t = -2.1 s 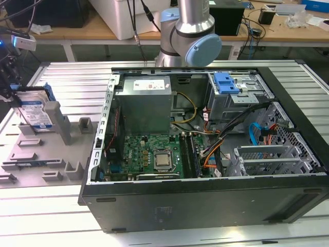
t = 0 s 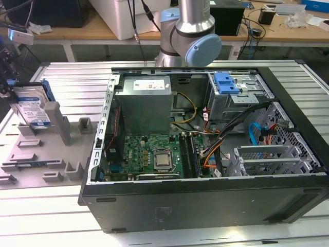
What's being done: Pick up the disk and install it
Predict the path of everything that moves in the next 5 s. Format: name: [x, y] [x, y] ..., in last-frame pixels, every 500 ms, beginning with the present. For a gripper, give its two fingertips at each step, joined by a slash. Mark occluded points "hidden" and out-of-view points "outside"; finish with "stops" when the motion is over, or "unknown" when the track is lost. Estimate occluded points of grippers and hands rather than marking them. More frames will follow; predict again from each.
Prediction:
hard disk in blue caddy: [34, 106] [33, 105] [33, 104] [31, 102] [30, 100] [29, 99] [28, 97] [27, 94] [25, 92] [23, 89] [22, 87]
gripper: [16, 96]/[12, 103] [15, 95]/[11, 102] [14, 94]/[10, 101] [13, 92]/[8, 99] [12, 91]/[7, 97] [10, 89]/[5, 95] [8, 86]/[3, 93] [7, 84]/[1, 90] [4, 81]/outside [2, 77]/outside outside

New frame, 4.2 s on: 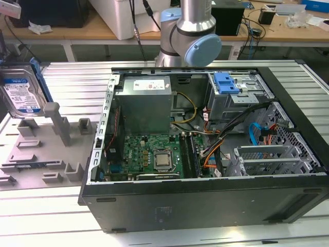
hard disk in blue caddy: [24, 91] [23, 88] [21, 85] [18, 82] [17, 79] [15, 76] [13, 72] [11, 68] [8, 64] [6, 59] [4, 55]
gripper: [3, 79]/outside [1, 77]/outside outside outside outside outside outside outside outside outside outside

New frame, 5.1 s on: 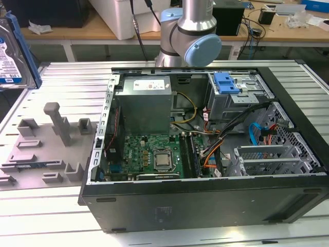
hard disk in blue caddy: [4, 54] [5, 54] [7, 53] [9, 53] [11, 52] [14, 52] [20, 52] [25, 51] [30, 51] [36, 51] [43, 50]
gripper: outside outside outside outside outside outside outside outside [3, 36]/outside [9, 36]/[2, 41] [17, 36]/[10, 41]

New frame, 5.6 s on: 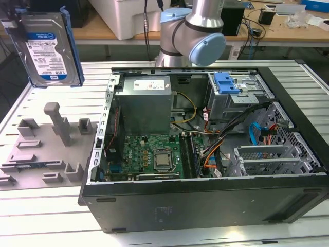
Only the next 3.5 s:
hard disk in blue caddy: [50, 50] [59, 50] [67, 50] [75, 49] [84, 49] [92, 49] [100, 49] [108, 49]
gripper: [26, 35]/[20, 41] [37, 35]/[32, 40] [44, 35]/[39, 40] [54, 34]/[50, 40] [64, 34]/[60, 39] [74, 34]/[71, 39] [83, 34]/[80, 40] [92, 35]/[89, 40]

